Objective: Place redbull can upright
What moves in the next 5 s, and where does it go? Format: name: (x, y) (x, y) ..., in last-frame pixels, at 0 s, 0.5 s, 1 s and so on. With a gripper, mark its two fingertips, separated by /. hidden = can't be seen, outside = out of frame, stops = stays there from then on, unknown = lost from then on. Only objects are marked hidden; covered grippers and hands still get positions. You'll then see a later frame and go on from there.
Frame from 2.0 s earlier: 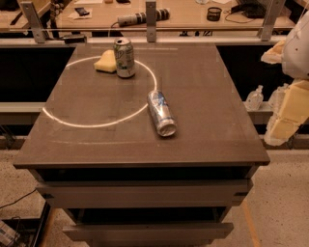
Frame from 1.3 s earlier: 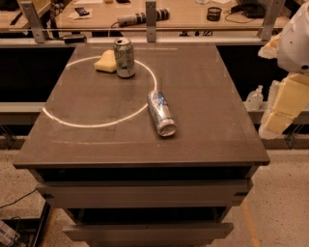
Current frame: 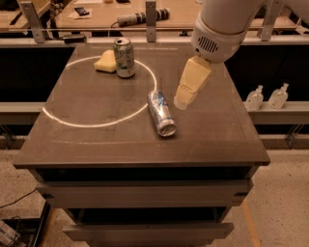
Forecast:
robot gripper with yellow fingers: (180, 106)/(216, 54) (176, 103)/(218, 54) (172, 99)/(220, 57) (160, 94)/(218, 62) (140, 90)/(205, 70) (123, 96)/(192, 81) (117, 105)/(185, 89) (121, 110)/(186, 94) (125, 114)/(184, 99) (134, 116)/(179, 104) (147, 116)/(170, 106)

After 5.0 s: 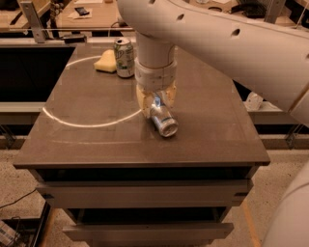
silver and blue Red Bull can: (161, 114) (159, 104) (155, 94) (144, 79) (140, 71) (141, 68) (142, 64) (142, 68) (150, 80) (156, 93) (158, 105)
robot gripper with yellow fingers: (147, 116)/(170, 106) (146, 106)/(167, 95) (143, 94)/(160, 84) (132, 78)/(145, 68) (129, 71)/(142, 60) (131, 69)/(146, 56) (132, 68)/(150, 52) (133, 71)/(150, 56) (140, 83)/(159, 70) (146, 96)/(166, 85) (149, 108)/(168, 96)

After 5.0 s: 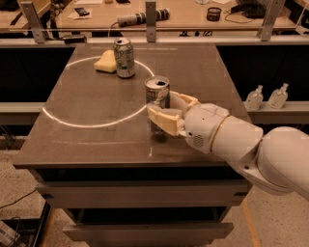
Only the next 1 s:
silver and blue Red Bull can: (158, 105) (156, 109) (156, 111)
robot gripper with yellow fingers: (149, 108)/(168, 96) (147, 113)/(167, 101) (147, 114)/(167, 103)

